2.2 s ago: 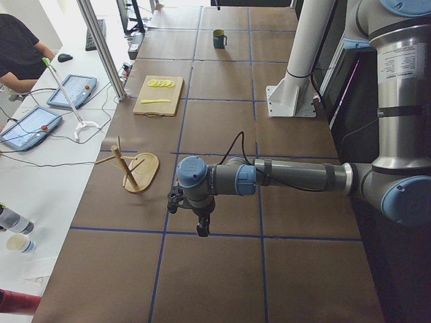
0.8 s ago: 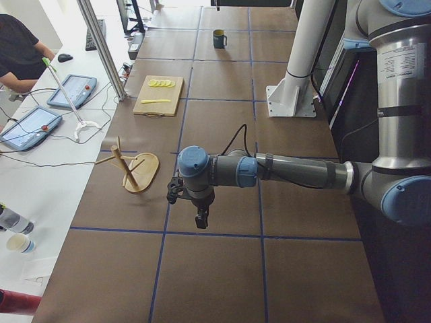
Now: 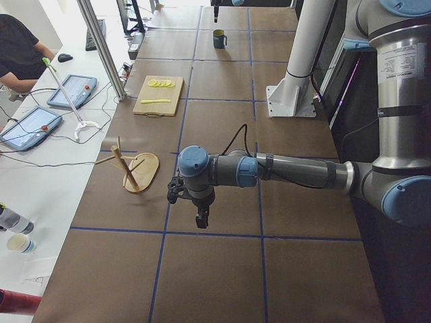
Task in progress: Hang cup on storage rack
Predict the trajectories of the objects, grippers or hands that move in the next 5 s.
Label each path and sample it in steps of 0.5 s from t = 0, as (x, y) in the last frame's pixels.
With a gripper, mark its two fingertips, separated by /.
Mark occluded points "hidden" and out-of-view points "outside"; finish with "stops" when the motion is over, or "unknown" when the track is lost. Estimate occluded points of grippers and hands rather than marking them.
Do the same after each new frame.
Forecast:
dark teal mug with yellow interior: (220, 39) (220, 39) (218, 40) (215, 43) (212, 47) (210, 70) (209, 81) (209, 86) (209, 92) stops
robot's left gripper: (205, 225)/(210, 202) (206, 226)/(210, 203) (206, 227)/(210, 204) (206, 227)/(210, 204) (205, 225)/(209, 203) (204, 225)/(208, 202) (204, 225)/(208, 203) (205, 226)/(209, 203) (205, 226)/(210, 204) (205, 226)/(210, 203) (200, 204)/(209, 183)
robot's right gripper: (217, 20)/(217, 17) (220, 29)/(219, 25) (221, 34)/(221, 30) (218, 34)/(218, 34) (212, 41)/(212, 41) (212, 65)/(213, 65) (209, 80)/(209, 79) (209, 83)/(209, 82) (213, 86)/(213, 85) (210, 85)/(216, 81) (201, 48)/(211, 45)

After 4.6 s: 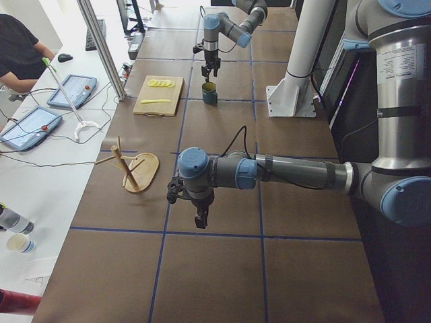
robot's left gripper: (204, 224)/(209, 201) (200, 196)/(210, 177) (193, 155)/(207, 142) (196, 118)/(209, 107) (205, 103)/(217, 95) (215, 99)/(225, 91) (214, 102)/(224, 94) (214, 104)/(223, 96) (213, 104)/(222, 96) stops
robot's right gripper: (208, 80)/(215, 75) (200, 40)/(210, 37) (202, 22)/(208, 19) (210, 16)/(213, 11) stops

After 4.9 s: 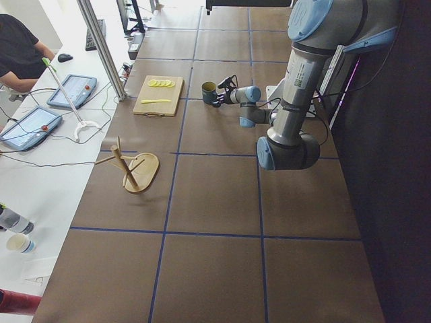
dark teal mug with yellow interior: (209, 93) (209, 93) (209, 92) (205, 87) (192, 79) (175, 85) (158, 90) (144, 105) (129, 121) (123, 122) (121, 124)
robot's left gripper: (211, 103)/(219, 97) (212, 103)/(217, 98) (212, 102)/(216, 99) (210, 95)/(212, 93) (197, 88)/(199, 85) (186, 88)/(187, 85) (170, 91)/(169, 88) (159, 106)/(156, 103) (142, 120)/(138, 118) (133, 117)/(129, 116) (132, 117)/(128, 116)

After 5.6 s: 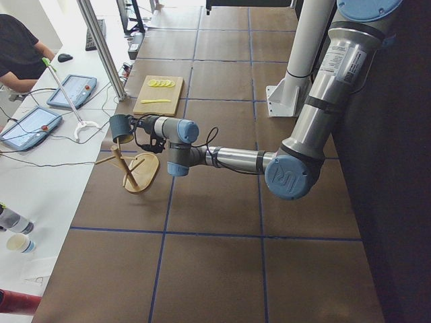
dark teal mug with yellow interior: (122, 129) (123, 135) (122, 140) (121, 142) stops
robot's left gripper: (133, 123)/(129, 122) (133, 129)/(129, 128) (135, 134)/(131, 133) (136, 136)/(132, 136) (141, 138)/(131, 136) (157, 149)/(142, 140) (162, 178)/(158, 158) (160, 206)/(164, 185) (157, 236)/(164, 216) (166, 248)/(173, 225) (180, 228)/(186, 206)

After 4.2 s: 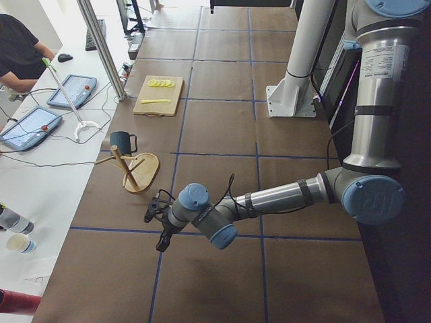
robot's left gripper: (159, 246)/(166, 225) (171, 240)/(176, 218) (189, 221)/(195, 199) (200, 216)/(205, 193) (202, 218)/(206, 195) (199, 223)/(203, 199) (192, 226)/(195, 203) (192, 229)/(193, 205) (189, 232)/(191, 209) (184, 227)/(187, 204) (184, 226)/(187, 203)

